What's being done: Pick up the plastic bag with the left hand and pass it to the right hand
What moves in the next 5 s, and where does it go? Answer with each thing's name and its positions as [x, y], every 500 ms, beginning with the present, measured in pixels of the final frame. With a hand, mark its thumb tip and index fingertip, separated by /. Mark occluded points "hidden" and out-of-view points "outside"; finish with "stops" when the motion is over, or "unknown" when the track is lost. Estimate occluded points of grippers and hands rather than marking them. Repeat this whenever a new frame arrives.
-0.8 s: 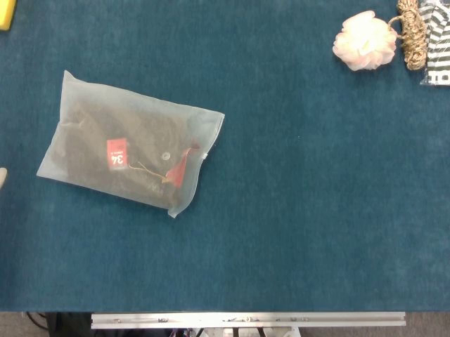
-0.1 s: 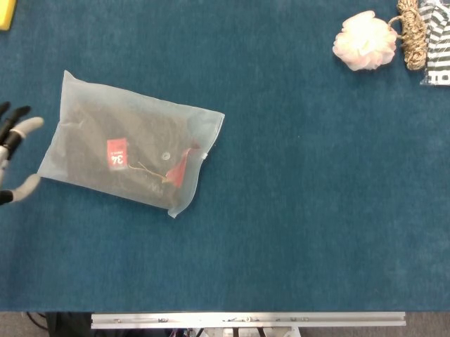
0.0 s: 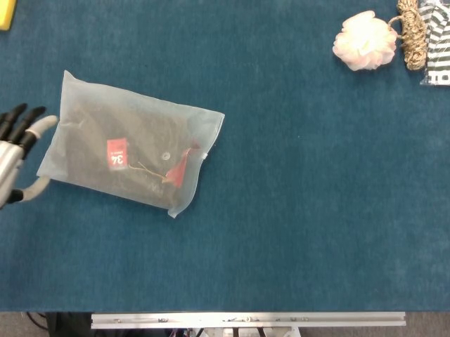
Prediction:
translucent plastic bag with clothing: [131, 144] [131, 144] [132, 145] [136, 143] [134, 139] [116, 131] [123, 141] [146, 145] [167, 148] [174, 151] [177, 158]
left robot hand: [48, 178]/[56, 119] [77, 183]/[101, 124] [94, 176]/[118, 121] [102, 165]/[116, 124] [109, 156]/[111, 127] [108, 155]/[97, 130] [118, 158]/[100, 129] [139, 165]/[120, 132] [160, 167]/[142, 132] [168, 168]/[150, 134] [172, 173]/[155, 139]
right robot hand: outside outside outside outside outside outside outside outside [343, 168]/[321, 97] [284, 167]/[249, 105] [251, 163]/[215, 113]

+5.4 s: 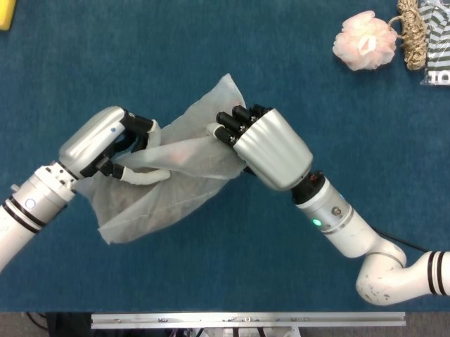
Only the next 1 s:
translucent plastic bag with clothing: [175, 162] [198, 152] [243, 148]
left robot hand: [169, 173]/[154, 143] [134, 152]/[148, 118] [101, 137]/[108, 77]
right robot hand: [226, 156]/[210, 131] [247, 154]/[232, 131] [293, 152]/[278, 125]

